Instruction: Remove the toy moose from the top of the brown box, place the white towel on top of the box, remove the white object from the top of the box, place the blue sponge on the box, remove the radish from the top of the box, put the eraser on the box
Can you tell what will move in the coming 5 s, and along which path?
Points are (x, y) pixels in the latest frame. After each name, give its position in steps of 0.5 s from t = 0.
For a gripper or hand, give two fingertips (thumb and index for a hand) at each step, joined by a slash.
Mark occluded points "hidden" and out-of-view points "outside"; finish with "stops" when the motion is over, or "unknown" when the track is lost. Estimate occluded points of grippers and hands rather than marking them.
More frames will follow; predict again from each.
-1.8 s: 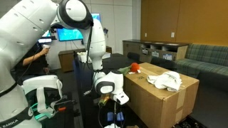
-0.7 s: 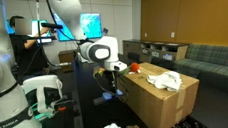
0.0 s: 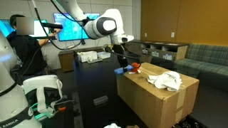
blue sponge: (123, 69) (135, 69) (146, 69) (157, 70) (162, 72) stops
red plush radish with green leaves: (130, 69) (130, 69) (130, 69) (130, 69) (130, 69) (130, 69) (129, 69) (128, 70) (126, 72) (123, 74) (118, 75)
human hand on the left: (58, 28)/(61, 30) (65, 29)/(68, 31) (72, 30)/(74, 32) (73, 32)/(75, 34) (67, 32)/(70, 33) (63, 29)/(66, 31) (60, 29)/(63, 30) (61, 30)/(63, 32) (61, 31)/(64, 33) (61, 32)/(63, 33) (57, 32)/(59, 34)
gripper: (126, 72)/(123, 70) (137, 69)/(134, 66) (148, 71)/(145, 68) (160, 73)/(157, 71) (165, 73)/(161, 70) (163, 70)/(158, 67) (153, 65)/(147, 62) (139, 68)/(134, 64) (132, 69)/(127, 66) (129, 71)/(125, 68) (126, 70)/(124, 69)

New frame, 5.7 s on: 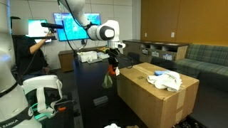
red plush radish with green leaves: (110, 76) (101, 90) (98, 101) (99, 107) (100, 113) stops
human hand on the left: (51, 32)/(54, 34) (50, 43)/(53, 45) (52, 47)/(55, 49) (51, 46)/(54, 48) (51, 45)/(54, 47) (51, 42)/(54, 44) (53, 45)/(56, 47) (55, 49)/(58, 50) (56, 50)/(59, 52) stops
gripper: (114, 72)/(113, 71) (106, 85)/(105, 84) (103, 97)/(103, 95) (103, 104)/(103, 101) (103, 104)/(103, 97) (101, 100)/(100, 94) (95, 93)/(93, 88) (88, 94)/(87, 88) (90, 94)/(89, 88) (94, 98)/(92, 91) (97, 99)/(94, 93)

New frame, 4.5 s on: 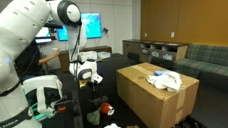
dark grey eraser: (101, 100) (101, 100) (101, 100) (101, 100) (101, 100) (100, 100) (100, 94) (101, 82) (112, 71) (124, 66) (131, 68)
human hand on the left: (57, 51)/(60, 52) (57, 51)/(60, 53) (57, 52)/(60, 53) (57, 53)/(60, 54) (56, 52)/(59, 54) (55, 47)/(58, 48) (54, 39)/(56, 40) (55, 32)/(58, 34) (64, 31)/(67, 33) (72, 33)/(74, 34) (73, 32)/(75, 34)
gripper: (94, 97)/(92, 91) (97, 99)/(94, 93) (100, 101)/(97, 95) (102, 104)/(98, 97) (101, 105)/(97, 99) (100, 104)/(97, 100) (97, 100)/(95, 96) (99, 86)/(96, 83) (112, 72)/(109, 70) (125, 68)/(121, 66) (132, 72)/(129, 70)

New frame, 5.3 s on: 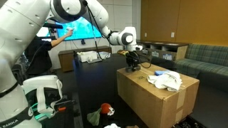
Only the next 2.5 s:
human hand on the left: (71, 30)/(73, 32) (57, 21)/(60, 23) (39, 15)/(43, 17) (25, 13)/(29, 15) (14, 12)/(18, 14) (8, 12)/(12, 14)
human hand on the right: outside (52, 69)/(51, 73) (50, 69)/(50, 73) (49, 70)/(48, 73) (48, 71)/(47, 74) (47, 71)/(47, 74)
gripper: (134, 71)/(130, 69) (134, 67)/(129, 65) (126, 57)/(120, 55) (110, 54)/(105, 53) (91, 53)/(88, 52) (74, 61)/(74, 55)

